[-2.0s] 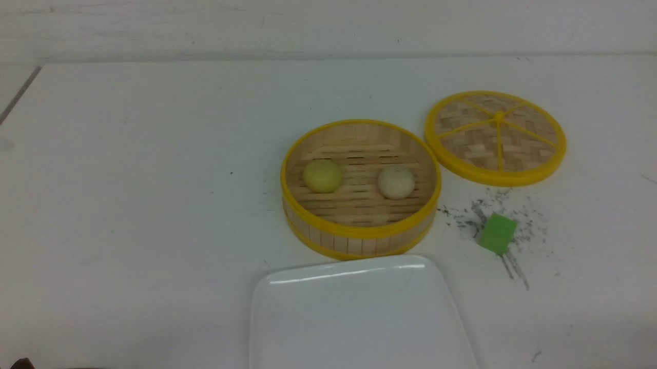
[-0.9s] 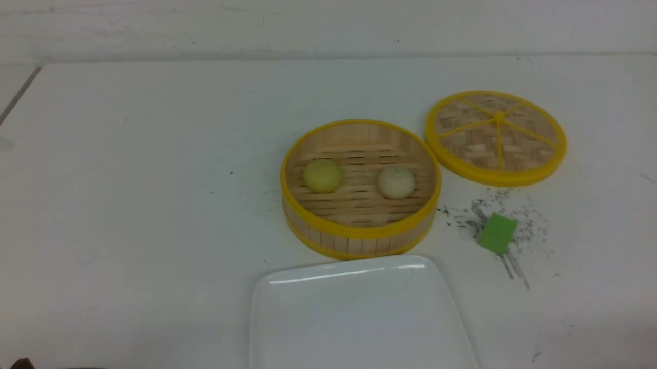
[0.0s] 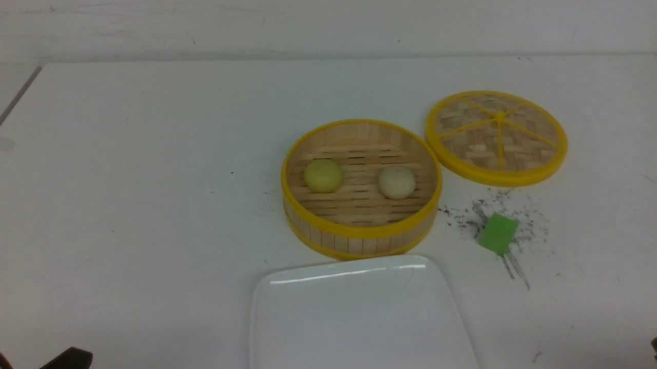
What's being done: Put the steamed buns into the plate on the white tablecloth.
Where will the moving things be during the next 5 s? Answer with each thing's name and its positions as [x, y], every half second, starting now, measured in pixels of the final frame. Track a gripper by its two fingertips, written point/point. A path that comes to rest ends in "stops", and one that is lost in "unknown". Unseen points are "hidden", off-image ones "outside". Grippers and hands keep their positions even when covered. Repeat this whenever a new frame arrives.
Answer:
white steamed bun: [396, 182] [396, 182] [396, 182] [397, 182] [399, 181] [413, 186] [410, 312] [406, 346] stops
robot's left gripper: outside/[72, 357] [82, 351]/[82, 351] [123, 360]/[123, 360] [121, 358]/[125, 357] [114, 360]/[131, 353] [111, 362]/[137, 352] [111, 351]/[136, 341] [97, 350]/[123, 344] [112, 330]/[123, 328] [206, 253]/[206, 253] [297, 168]/[321, 168]
robot's right gripper: outside outside [536, 258]/[544, 257] [403, 179]/[427, 168] [384, 185]/[404, 176] [417, 146]/[420, 145] [405, 329]/[416, 323] [429, 312]/[468, 284] [626, 288]/[626, 288] [655, 256]/[656, 255] outside

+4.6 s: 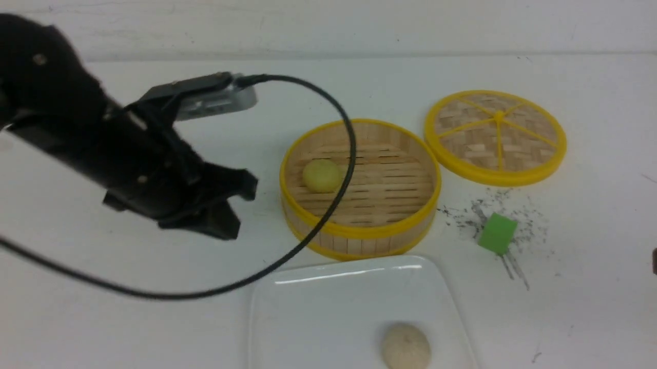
yellow steamed bun: [322, 175] [320, 176] [317, 177] [327, 228] [341, 290] [350, 330] [353, 336] [355, 341] stops
robot's left gripper: [235, 226]/[236, 226] [314, 163]/[343, 164] [306, 174]/[334, 178] [320, 148]/[322, 148] [337, 278]/[339, 279] [339, 316]/[377, 328] [332, 231]/[359, 240] [341, 233]/[341, 233] [336, 230]/[337, 230] [323, 227]/[327, 228] [326, 228]/[330, 229]
robot's right gripper: [656, 257]/[656, 256] outside [638, 277]/[641, 275] [642, 276]/[645, 273] outside outside outside outside outside outside outside

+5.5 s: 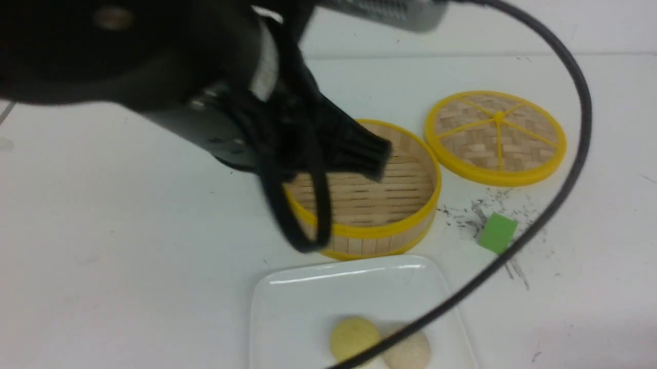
robot's left gripper: [295, 150]/[302, 152] [130, 213]/[138, 215] [181, 276]/[181, 276] [194, 247]/[196, 247] [140, 290]/[143, 290] [28, 314]/[33, 313] outside outside stops

